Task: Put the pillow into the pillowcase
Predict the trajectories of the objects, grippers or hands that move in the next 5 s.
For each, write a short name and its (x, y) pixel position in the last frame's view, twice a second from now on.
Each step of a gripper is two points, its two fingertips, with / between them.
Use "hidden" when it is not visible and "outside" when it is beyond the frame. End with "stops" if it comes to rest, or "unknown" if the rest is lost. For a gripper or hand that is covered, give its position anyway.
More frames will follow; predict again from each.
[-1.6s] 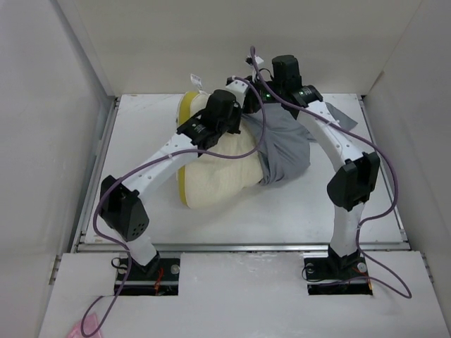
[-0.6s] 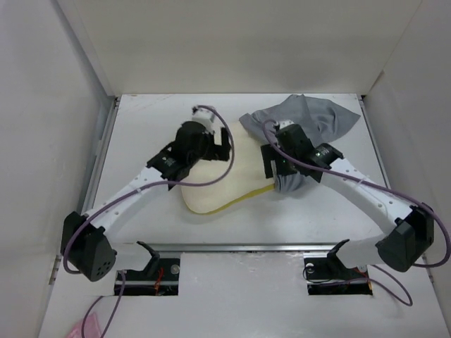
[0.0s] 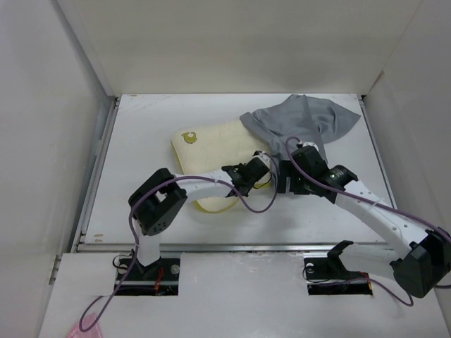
cream pillow with yellow stripe: (231, 163) (233, 159) (235, 155) (236, 153) (247, 142) (241, 154) (236, 161) (236, 161) (237, 159) (234, 150) (234, 148)
grey pillowcase: (302, 132) (305, 128) (307, 125) (309, 126) (319, 129) (317, 142) (316, 151) (316, 151) (312, 149) (294, 137) (287, 128)
robot's left gripper: (239, 185)/(240, 186) (247, 165)/(249, 166) (249, 164)/(251, 165) (247, 164)/(249, 165) (248, 138)/(250, 138) (235, 147)/(251, 153) (214, 152)/(241, 154) (176, 156)/(199, 148) (199, 149)/(200, 149) (208, 131)/(209, 130) (202, 119)/(203, 119)
robot's right gripper: (279, 188)/(302, 188) (275, 175)/(293, 174) (282, 159)/(295, 159) (285, 152)/(285, 152) (247, 146)/(247, 146) (246, 163)/(261, 152) (258, 157)/(280, 148) (244, 133)/(263, 128) (266, 129)/(267, 129) (242, 111)/(242, 111) (206, 131)/(215, 124)

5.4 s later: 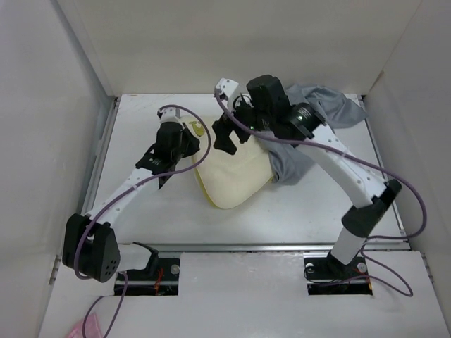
cream pillow with yellow stripe: (238, 155) (236, 155) (234, 157) (233, 162) (242, 170) (287, 204) (288, 205) (289, 203) (284, 180) (271, 171) (259, 168)
grey pillowcase: (304, 127) (301, 126) (299, 125) (298, 124) (293, 124) (270, 125) (268, 125) (271, 124) (260, 124) (224, 127) (202, 127)
robot's left gripper: (196, 140)/(197, 140) (200, 138)/(201, 138) (183, 147)/(203, 139) (179, 142)/(203, 135) (222, 161)/(222, 161) (218, 170)/(242, 172) (194, 181)/(217, 180) (223, 162)/(224, 162) (237, 159)/(238, 159) (237, 178)/(237, 178) (217, 186)/(242, 191)
robot's right gripper: (213, 146)/(226, 125) (210, 174)/(227, 159) (210, 163)/(231, 149) (263, 172)/(286, 171) (272, 162)/(294, 166) (266, 152)/(290, 149) (233, 199)/(253, 188) (248, 188)/(248, 188) (252, 148)/(252, 148) (233, 139)/(233, 139) (228, 137)/(250, 135)

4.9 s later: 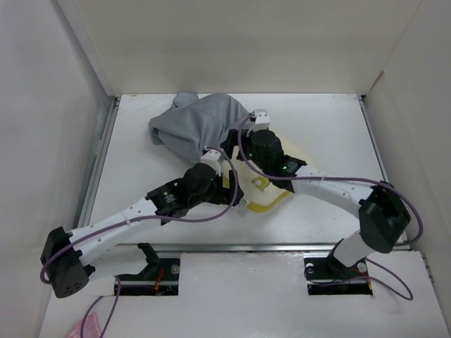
cream pillow with yellow stripe: (262, 167) (242, 171) (221, 175) (214, 178) (213, 175) (212, 171) (217, 160) (220, 153) (213, 157) (213, 157) (260, 167)
grey pillowcase: (200, 127) (210, 122) (219, 116) (219, 120) (218, 120) (216, 119) (218, 118) (248, 118) (254, 126) (252, 126) (271, 123)
robot's left gripper: (219, 188)/(242, 193) (209, 173)/(235, 173) (201, 151)/(225, 148) (220, 149)/(245, 155) (240, 183)/(244, 184) (238, 174)/(240, 174) (241, 158)/(243, 158) (239, 150)/(256, 151) (205, 160)/(232, 158) (187, 165)/(193, 163) (225, 178)/(251, 181)
robot's right gripper: (222, 144)/(243, 141) (265, 138)/(284, 140) (245, 171)/(260, 169) (272, 146)/(291, 147) (273, 159)/(291, 161) (254, 155)/(268, 152) (258, 153)/(258, 153) (258, 182)/(266, 179) (268, 176)/(287, 172) (259, 176)/(278, 172) (265, 165)/(287, 160)

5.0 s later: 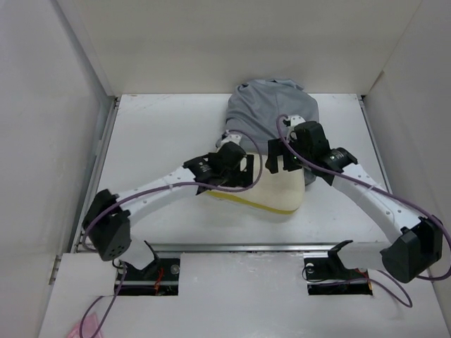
cream pillow with yellow stripe: (261, 168) (260, 168) (270, 169) (281, 167) (286, 164) (281, 156) (265, 155) (266, 149) stops
grey pillowcase: (272, 123) (272, 123) (275, 123) (277, 121) (279, 120) (275, 119) (260, 118) stops
robot's left gripper: (225, 178)/(251, 180) (157, 167)/(179, 152) (169, 163)/(191, 152) (215, 160)/(236, 166) (235, 147)/(242, 150) (234, 155)/(234, 156) (219, 176)/(220, 176) (204, 175)/(210, 175) (233, 176)/(254, 186) (280, 171)/(297, 189) (286, 171)/(287, 172)
robot's right gripper: (265, 165)/(287, 160) (217, 175)/(239, 167) (233, 175)/(233, 175) (259, 161)/(259, 161) (267, 161)/(267, 161) (268, 153)/(268, 153) (240, 148)/(240, 148) (223, 166)/(241, 158) (271, 140)/(295, 141) (308, 153)/(329, 160) (297, 148)/(309, 150)

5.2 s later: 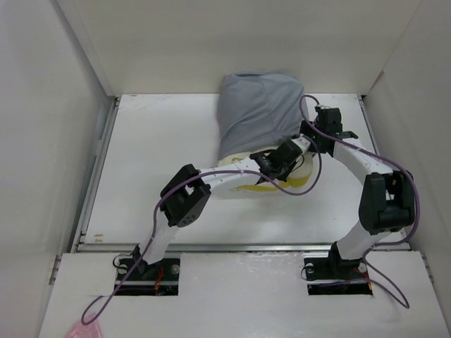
cream pillow with yellow stripe: (264, 146) (255, 139) (255, 137) (261, 139) (250, 149) (248, 151) (251, 145) (268, 122) (266, 124) (270, 129) (251, 139)
grey pillowcase: (261, 115) (256, 113) (257, 112) (280, 120) (275, 123) (274, 124) (274, 123) (281, 119) (283, 121) (292, 120) (276, 125)
robot's left gripper: (282, 170)/(283, 171) (264, 163)/(265, 164) (270, 155)/(271, 156) (272, 151)/(273, 151) (223, 168)/(248, 171) (163, 154)/(187, 140) (157, 158)/(177, 144) (202, 154)/(221, 151) (236, 142)/(249, 142) (248, 134)/(249, 134) (221, 147)/(222, 147)
robot's right gripper: (297, 146)/(310, 148) (294, 150)/(308, 151) (292, 153)/(292, 153) (287, 180)/(287, 180) (284, 183)/(300, 179) (211, 173)/(226, 160) (222, 159)/(222, 159) (258, 106)/(258, 106) (254, 110)/(254, 110) (259, 116)/(259, 115) (231, 133)/(246, 125)

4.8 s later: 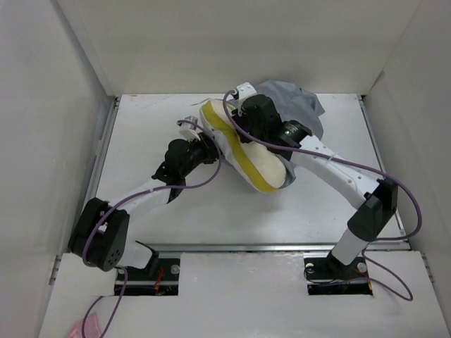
cream pillow with yellow stripe: (256, 138) (244, 141) (238, 143) (236, 142) (235, 141) (231, 137) (259, 50) (279, 69) (261, 103) (264, 66) (247, 53)
grey pillowcase: (279, 123) (272, 127) (268, 127) (268, 126) (267, 125) (267, 122) (236, 93) (269, 125) (263, 145) (249, 118) (231, 96)
robot's left gripper: (226, 144)/(226, 144) (214, 145)/(214, 145) (212, 144)/(213, 144) (210, 143)/(211, 143) (208, 141)/(209, 141) (204, 138)/(205, 138) outside (199, 28)/(200, 28) (209, 37)/(210, 38) (185, 11)/(186, 12) (210, 19)/(211, 19)
robot's right gripper: (239, 129)/(243, 127) (264, 104)/(287, 95) (248, 138)/(264, 132) (260, 130)/(265, 129) (245, 145)/(261, 135) (259, 135)/(259, 135) (315, 45)/(315, 45) (276, 98)/(277, 98) (293, 73)/(293, 73) (272, 87)/(272, 87) (293, 48)/(293, 48)

